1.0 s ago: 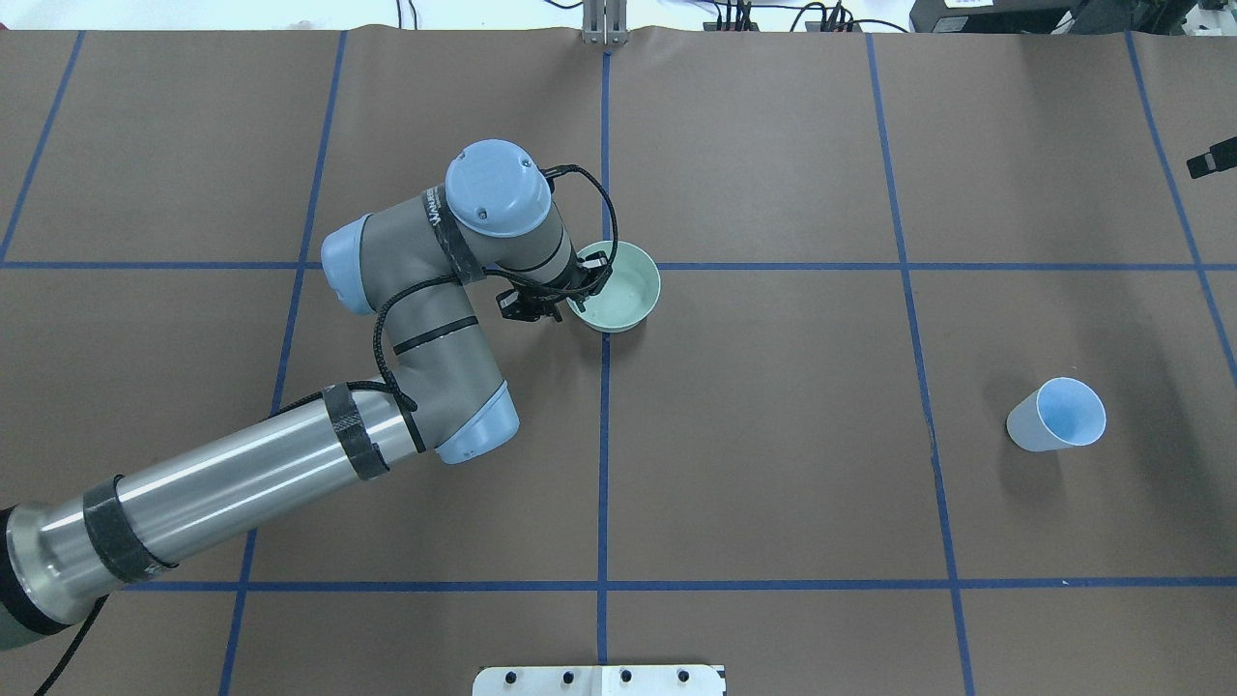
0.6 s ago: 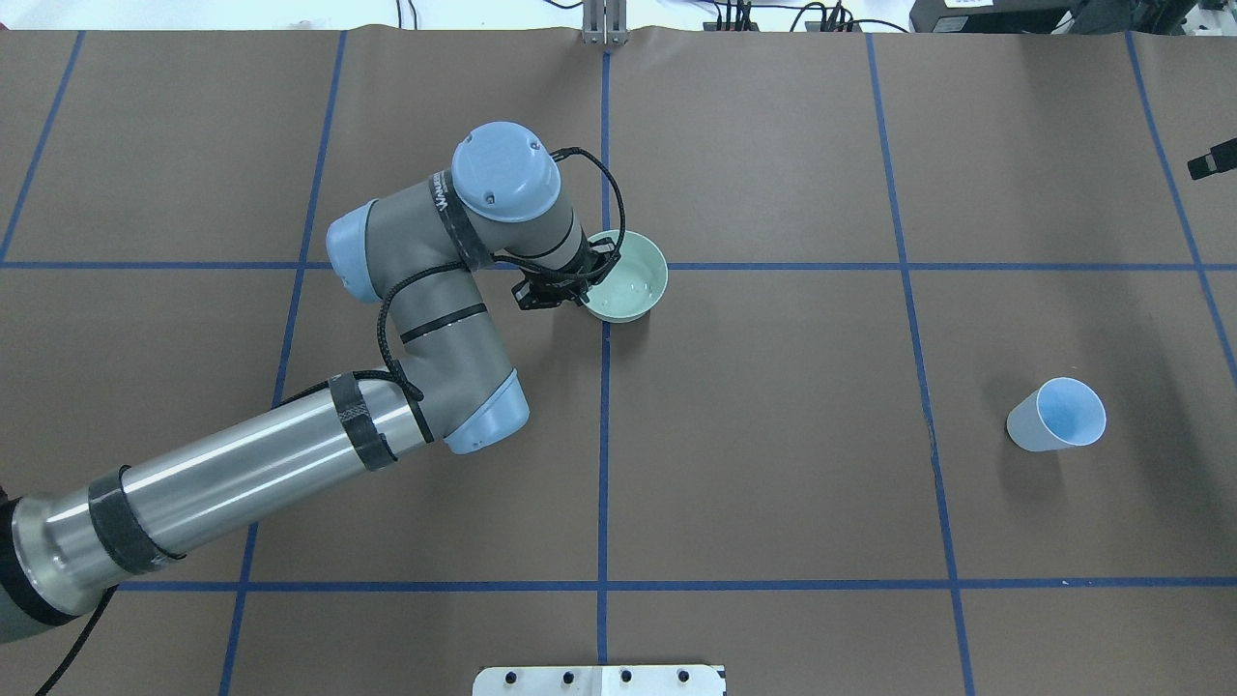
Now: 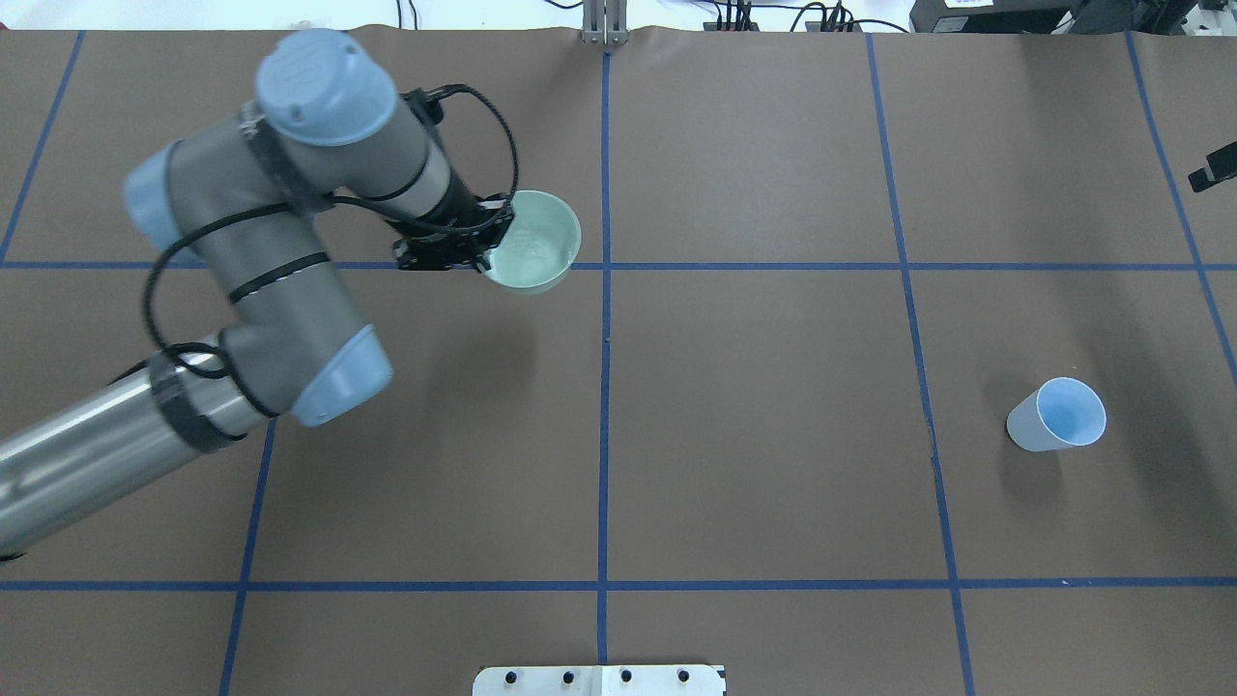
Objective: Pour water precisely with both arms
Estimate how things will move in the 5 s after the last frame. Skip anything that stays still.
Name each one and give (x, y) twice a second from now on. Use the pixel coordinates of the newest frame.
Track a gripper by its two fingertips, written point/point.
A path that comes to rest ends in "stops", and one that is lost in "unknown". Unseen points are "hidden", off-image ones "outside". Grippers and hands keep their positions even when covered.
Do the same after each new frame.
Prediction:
pale green bowl: (530, 242) (318, 286) (191, 330) (144, 362) (78, 353) (66, 363) stops
robot's left gripper: (478, 264)/(479, 264) (242, 301)/(244, 301) (126, 349)/(128, 349) (97, 371)/(99, 370) (30, 358)/(32, 358) (19, 361)/(28, 362) outside/(34, 336) outside outside outside outside
robot's right gripper: (1195, 188)/outside (1229, 221)/outside outside outside outside outside outside outside outside outside outside

